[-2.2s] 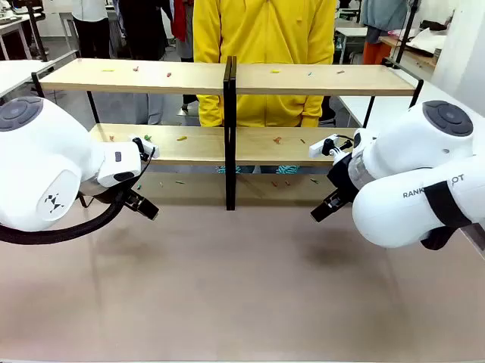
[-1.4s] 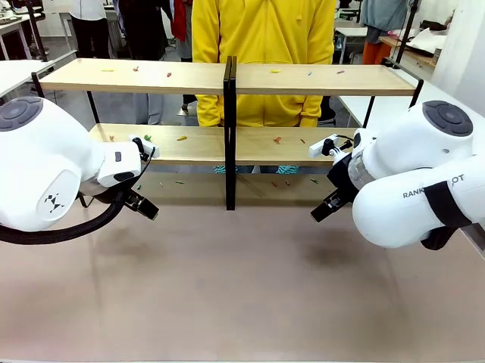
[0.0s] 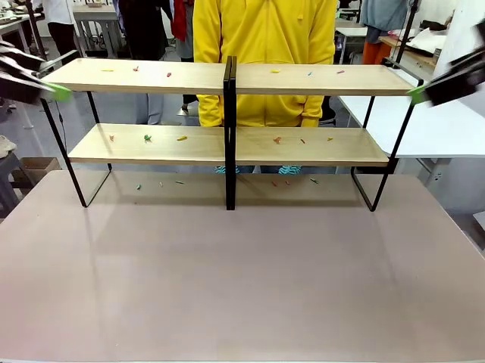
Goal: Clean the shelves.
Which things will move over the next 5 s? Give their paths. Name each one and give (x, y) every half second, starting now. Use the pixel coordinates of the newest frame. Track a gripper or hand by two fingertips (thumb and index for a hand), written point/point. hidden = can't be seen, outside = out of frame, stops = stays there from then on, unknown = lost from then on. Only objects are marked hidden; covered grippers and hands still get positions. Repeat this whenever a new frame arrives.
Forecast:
turquoise microfiber duster: (289, 160) (287, 159) (266, 116) (259, 39) (279, 7) (298, 5) (310, 9) (320, 11) (329, 15) stops
hand on the right: outside (299, 135)/(300, 144) (291, 98)/(291, 106) (283, 34)/(280, 43) (281, 0)/(274, 8) (293, 1)/(289, 7) (299, 8)/(295, 17) (298, 19)/(294, 27) (297, 23)/(295, 30) (295, 24)/(294, 32) (293, 24)/(292, 31)
robot's left gripper: (69, 98)/(47, 70) outside outside outside stops
robot's right gripper: (445, 75)/(406, 100) (471, 71)/(431, 99) (454, 79)/(416, 106) (452, 82)/(416, 109) (453, 84)/(417, 111) (453, 84)/(417, 107) (467, 69)/(427, 83) (481, 50)/(439, 65) (481, 50)/(438, 65) outside/(461, 15) (463, 25)/outside

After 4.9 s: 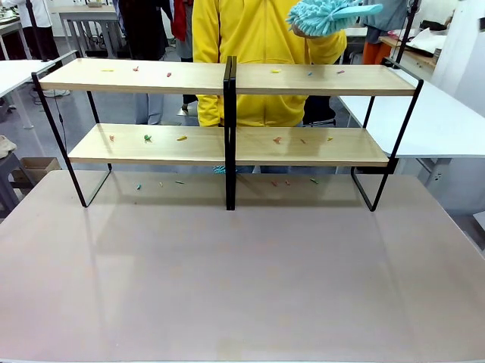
turquoise microfiber duster: (328, 17) (325, 17) (324, 19) (326, 20) (327, 19) (336, 16) (356, 9) hidden hidden hidden hidden
turquoise microfiber duster: (224, 161) (224, 161) (224, 161) (225, 161) (227, 161) (232, 161) (243, 162) (252, 165) (268, 166) (270, 161) (269, 154)
hand on the left: outside outside outside outside outside outside outside (248, 166)/(246, 172) outside outside (258, 127)/(255, 136)
hand on the right: (293, 23)/(293, 31) (292, 24)/(292, 31) (290, 26)/(293, 33) (291, 26)/(293, 33) (293, 26)/(295, 34) (293, 51)/(296, 59) (291, 114)/(294, 121) (283, 157)/(282, 165) (276, 166)/(278, 173) (273, 152)/(275, 159) (271, 134)/(273, 142)
robot's right gripper: (482, 22)/outside (373, 34)/outside (351, 39)/outside (344, 32)/(338, 5) (336, 35)/(332, 14) (342, 26)/(340, 20) (356, 22)/(355, 16) outside outside outside outside

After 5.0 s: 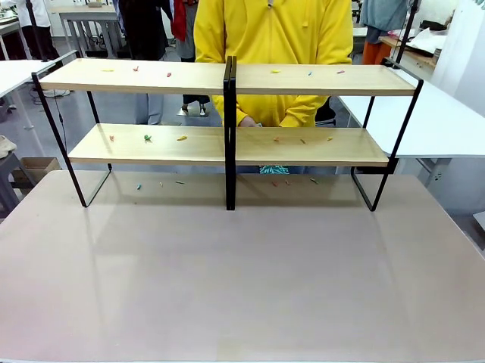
turquoise microfiber duster: hidden (447, 14) (377, 28) (365, 29) (322, 36) (308, 57) (325, 61) (376, 49) (426, 10) hidden hidden
turquoise microfiber duster: (269, 154) (255, 150) (218, 130) (206, 142) (185, 155) (141, 159) (113, 169) (103, 170) (99, 163) (142, 160) (187, 160)
yellow paper scrap: (275, 71) (275, 71) (275, 71) (275, 71) (275, 71) hidden hidden hidden (393, 73) stops
pink paper scrap: (340, 72) (340, 72) (340, 72) (340, 72) (340, 72) (340, 72) hidden hidden (398, 197) stops
blue paper scrap: (139, 187) (139, 187) (139, 187) (139, 187) (139, 187) hidden hidden hidden (69, 195) stops
pale orange paper scrap: (161, 184) (161, 184) (161, 184) (161, 184) (161, 184) hidden hidden hidden (77, 200) stops
hand on the left: (258, 127)/(255, 136) (252, 121)/(245, 127) (218, 85)/(212, 90) (206, 103)/(198, 109) (190, 117)/(182, 121) (163, 120)/(152, 123) (154, 124)/(143, 126) (155, 127)/(144, 129) (159, 126)/(146, 127) (178, 126)/(167, 128) (198, 126)/(189, 129)
hand on the right: (271, 134)/(273, 142) outside outside outside outside outside (286, 135)/(289, 144) (284, 133)/(287, 142) (283, 132)/(286, 141) stops
robot's right gripper: outside outside (420, 48)/(416, 47) (421, 39)/(416, 37) (349, 56)/(343, 54) (333, 74)/(328, 72) (352, 78)/(346, 77) (416, 81)/(409, 80) (445, 16)/(439, 14) (399, 8)/(397, 2) outside

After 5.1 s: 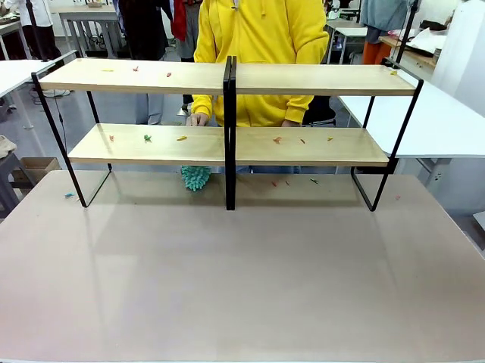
turquoise microfiber duster: hidden (460, 2) (451, 10) (394, 41) (405, 56) (430, 44) (396, 12) hidden hidden hidden hidden
turquoise microfiber duster: (196, 160) (208, 160) (206, 160) hidden hidden (221, 160) (254, 140) (252, 92) (286, 106) (321, 120) (341, 125)
yellow paper scrap: (393, 73) (393, 73) (393, 73) (393, 73) hidden hidden (368, 147) (368, 147) (368, 147) (368, 147) hidden
hand on the left: (202, 126)/(193, 129) (204, 141)/(197, 145) outside (202, 169)/(192, 173) (199, 169)/(192, 172) outside (223, 108)/(216, 112) (238, 59)/(232, 65) (273, 72)/(267, 77) (309, 85)/(303, 90) (324, 94)/(318, 98)
hand on the right: (279, 132)/(282, 141) (275, 136)/(278, 144) outside (287, 170)/(295, 173) (288, 168)/(292, 172) outside outside outside outside outside outside
robot's right gripper: outside outside outside (455, 53)/(451, 52) (466, 66)/(461, 66) outside (444, 22)/(440, 21) outside outside outside outside

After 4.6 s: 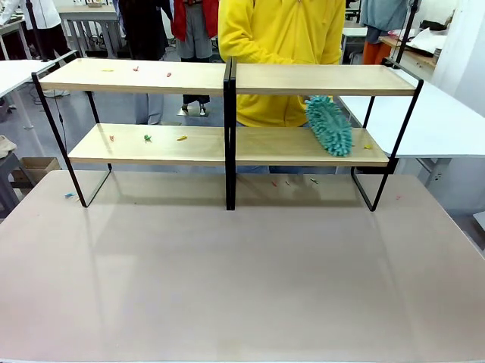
turquoise microfiber duster: hidden hidden hidden hidden (250, 6) (229, 11) (243, 33) (239, 42) (214, 42) (194, 53) (163, 56)
turquoise microfiber duster: (327, 123) (345, 125) (357, 126) (340, 113) (257, 146) hidden hidden (244, 132) (245, 148) (306, 161) (338, 166)
red paper scrap: (136, 69) (136, 69) (136, 69) (136, 69) (136, 69) (136, 69) (136, 69) (136, 69) (136, 69) (136, 69) (124, 69)
red paper scrap: (169, 74) (169, 74) (169, 74) (169, 74) (169, 74) (169, 74) (169, 74) (169, 74) (169, 74) (169, 74) (138, 75)
yellow paper scrap: (368, 147) hidden hidden (356, 192) (356, 192) (356, 192) (356, 192) (356, 192) (356, 192) (356, 192) hidden
red paper scrap: (274, 184) (274, 184) (274, 184) (274, 184) (274, 184) (274, 184) (274, 184) (274, 184) (274, 184) hidden (383, 192)
red paper scrap: (287, 182) (287, 182) (287, 182) (287, 182) (287, 182) (287, 182) (287, 182) (287, 182) (287, 182) (321, 182) hidden
hand on the left: (316, 88)/(310, 92) (327, 95)/(320, 100) (332, 100)/(325, 105) (304, 95)/(297, 98) outside (220, 166)/(216, 172) (217, 167)/(213, 172) outside (250, 110)/(242, 115) (308, 123)/(302, 129) (327, 124)/(320, 128)
hand on the right: outside outside outside outside outside (303, 167)/(306, 172) (304, 168)/(308, 172) (305, 167)/(308, 170) outside (330, 133)/(333, 141) (333, 134)/(336, 142)
robot's right gripper: outside outside outside outside outside/(356, 0) (318, 5)/(316, 6) (288, 36)/(283, 37) (280, 41)/(275, 42) (236, 48)/(229, 48) (212, 59)/(205, 59) (179, 69)/(172, 68)

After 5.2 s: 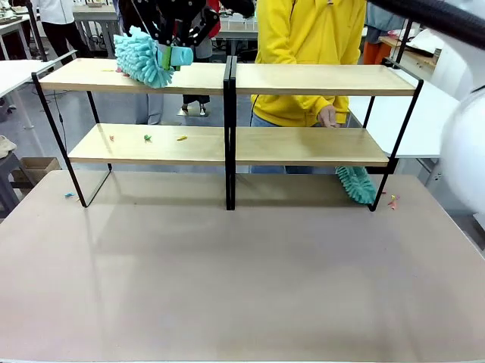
turquoise microfiber duster: (151, 57) (144, 62) (153, 61) (155, 20) hidden hidden hidden (339, 23) hidden hidden hidden
turquoise microfiber duster: (350, 168) (320, 153) (273, 153) (222, 161) (205, 147) (198, 127) (177, 112) (110, 116) (86, 121) (157, 112) (210, 158)
yellow paper scrap: (108, 70) hidden (64, 152) (77, 226) (80, 240) stops
red paper scrap: (119, 70) (99, 73) hidden (109, 245) stops
red paper scrap: (126, 75) (108, 77) hidden (163, 244) stops
green paper scrap: (147, 138) (147, 138) (147, 138) (147, 138) (147, 138) (147, 138) (147, 138) hidden (89, 187) stops
yellow paper scrap: (182, 138) (182, 138) (182, 138) (182, 138) (182, 138) (182, 138) (182, 138) hidden (67, 205) stops
hand on the left: (334, 124)/(327, 128) (304, 113)/(297, 119) (251, 125)/(243, 129) outside outside outside (182, 62)/(171, 67) (154, 69)/(141, 71) (150, 93)/(140, 97) (181, 91)/(174, 96) outside
hand on the right: (333, 134)/(336, 142) outside outside (303, 168)/(307, 172) outside outside outside outside outside outside outside
robot's right gripper: (173, 68)/(166, 67) (178, 76)/(172, 76) (224, 55)/(221, 55) (232, 17)/(230, 16) outside outside outside outside outside outside outside

